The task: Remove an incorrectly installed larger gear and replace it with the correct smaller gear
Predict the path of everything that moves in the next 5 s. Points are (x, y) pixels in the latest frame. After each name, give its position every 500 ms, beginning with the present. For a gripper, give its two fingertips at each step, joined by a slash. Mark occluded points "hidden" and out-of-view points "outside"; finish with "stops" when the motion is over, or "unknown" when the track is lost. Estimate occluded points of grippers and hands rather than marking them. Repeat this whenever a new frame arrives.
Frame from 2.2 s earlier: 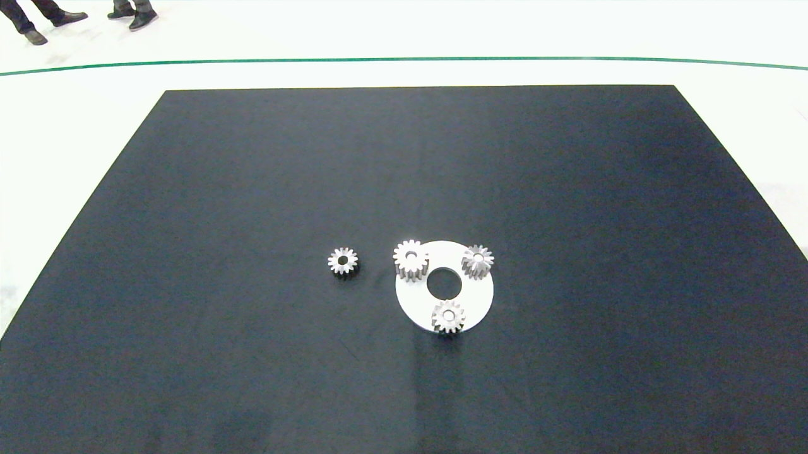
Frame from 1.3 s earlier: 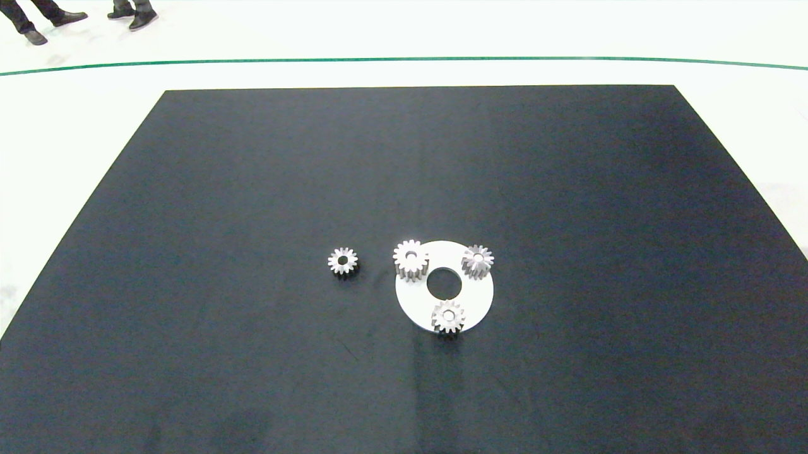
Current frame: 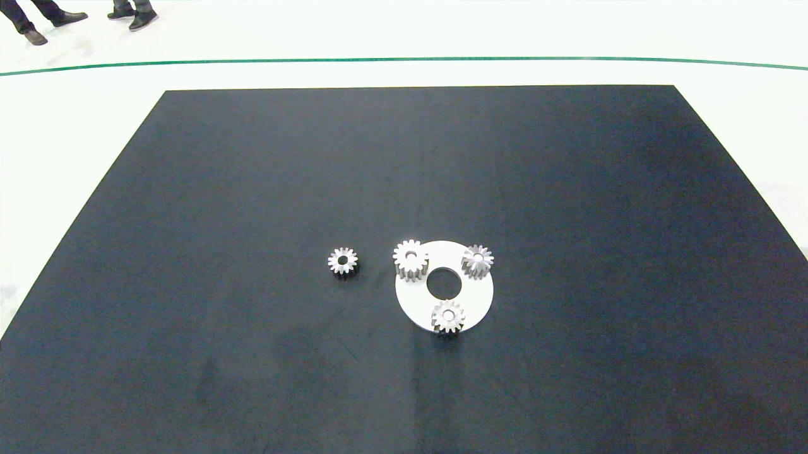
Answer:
robot's left gripper: outside outside outside/(20, 264) outside/(2, 264) outside outside outside outside outside stops
robot's right gripper: outside outside (748, 300)/outside (639, 243)/(710, 187) (528, 222)/(590, 163) (440, 237)/(496, 184) (412, 258)/(464, 207) (410, 266)/(460, 216) (408, 277)/(456, 227) stops

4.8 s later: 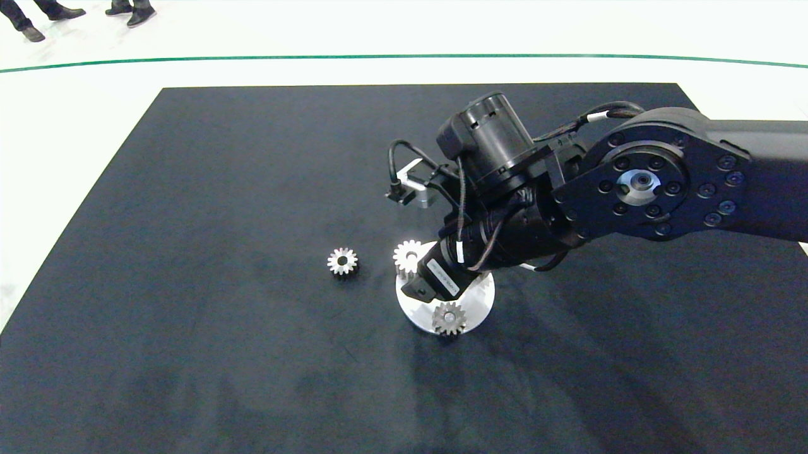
robot's right gripper: (410, 281)/(456, 233) (410, 283)/(456, 235) (410, 278)/(455, 233) (404, 273)/(442, 237) (403, 273)/(434, 244) (404, 269)/(427, 248) (404, 272)/(427, 251) (409, 275)/(424, 259) (416, 268)/(425, 259) (416, 260)/(419, 257) (417, 251)/(417, 251)

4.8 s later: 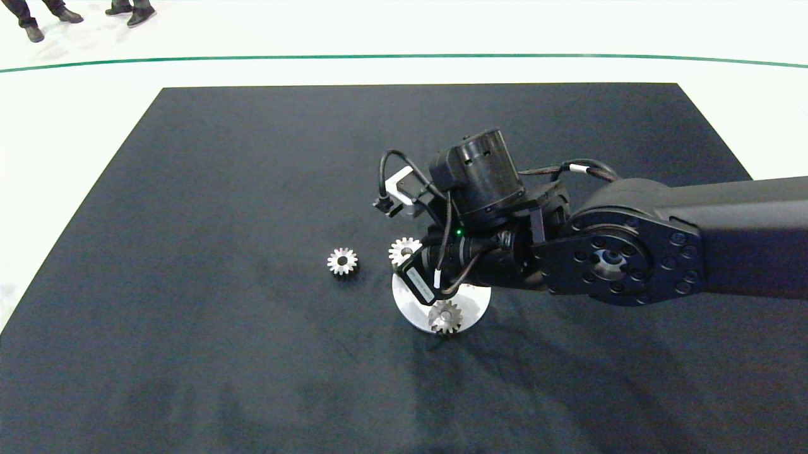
robot's right gripper: (415, 252)/(415, 252) (417, 245)/(417, 245) (387, 254)/(441, 209) (399, 277)/(447, 225) (401, 303)/(446, 256) (390, 258)/(443, 216) (385, 263)/(437, 223) (384, 272)/(433, 233) (390, 267)/(430, 235) (397, 265)/(429, 239) (403, 268)/(427, 247)

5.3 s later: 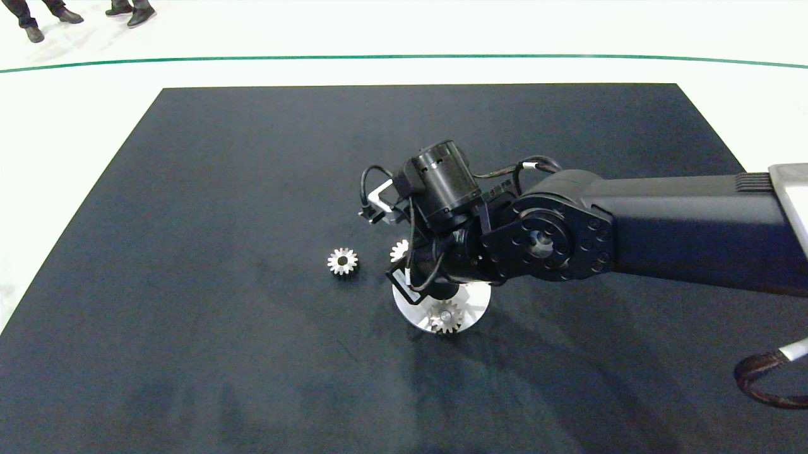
large silver gear: (408, 259) (406, 257) (404, 259) (415, 248) (427, 237) (465, 248) (555, 304) (579, 325) stops
robot's left gripper: outside outside outside outside outside outside outside outside outside (116, 246)/(194, 300) (243, 253)/(302, 303)
robot's right gripper: (406, 267)/(425, 250) (406, 264)/(419, 253) (406, 263)/(413, 258) (408, 256)/(408, 256) (411, 245)/(411, 245) (472, 245)/(472, 245) (526, 326)/(582, 282) (562, 339)/(620, 297) (575, 275)/(646, 231) (668, 219)/(748, 159) (730, 196)/outside

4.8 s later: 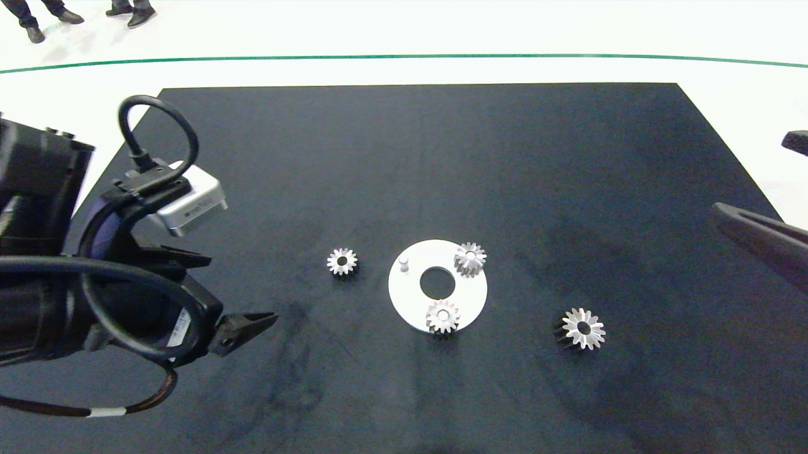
small silver gear: (342, 262) (342, 262) (342, 262) (342, 262) hidden hidden hidden hidden hidden (364, 241) (389, 244)
robot's left gripper: (205, 261)/(270, 313) (269, 240)/(326, 290) (319, 238)/(370, 288) (315, 237)/(362, 282) (325, 240)/(363, 277) (333, 248)/(363, 277) (337, 256)/(359, 278) (337, 258)/(357, 278) (337, 258)/(350, 271) (343, 248)/(350, 254) (389, 246)/(397, 253)
robot's right gripper: (712, 203)/(792, 140) (734, 194)/outside (732, 196)/outside (728, 199)/(806, 134) (724, 201)/(802, 136) (714, 207)/(793, 142) (710, 213)/(789, 146) (705, 218)/(785, 151) (702, 221)/(782, 152) (701, 222)/(780, 153) (697, 226)/(777, 157)

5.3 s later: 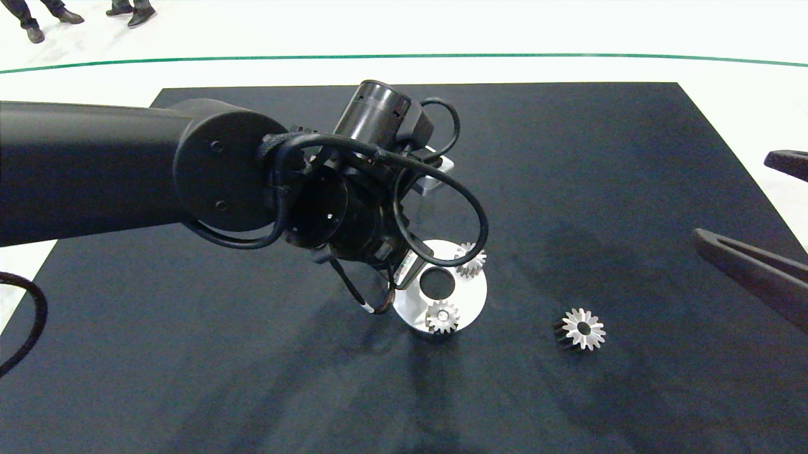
robot's left gripper: (399, 245)/(406, 251) (388, 247)/(395, 253) (389, 248)/(396, 254) (397, 253)/(404, 259) (380, 232)/(430, 278) (368, 227)/(422, 269) (206, 162)/(290, 202) outside outside outside outside
robot's right gripper: (695, 228)/(775, 158) (692, 231)/(772, 161) (691, 231)/(771, 161) (688, 232)/(768, 162) (686, 234)/(766, 164) (686, 233)/(766, 163) (712, 186)/outside outside/(711, 75) outside outside outside

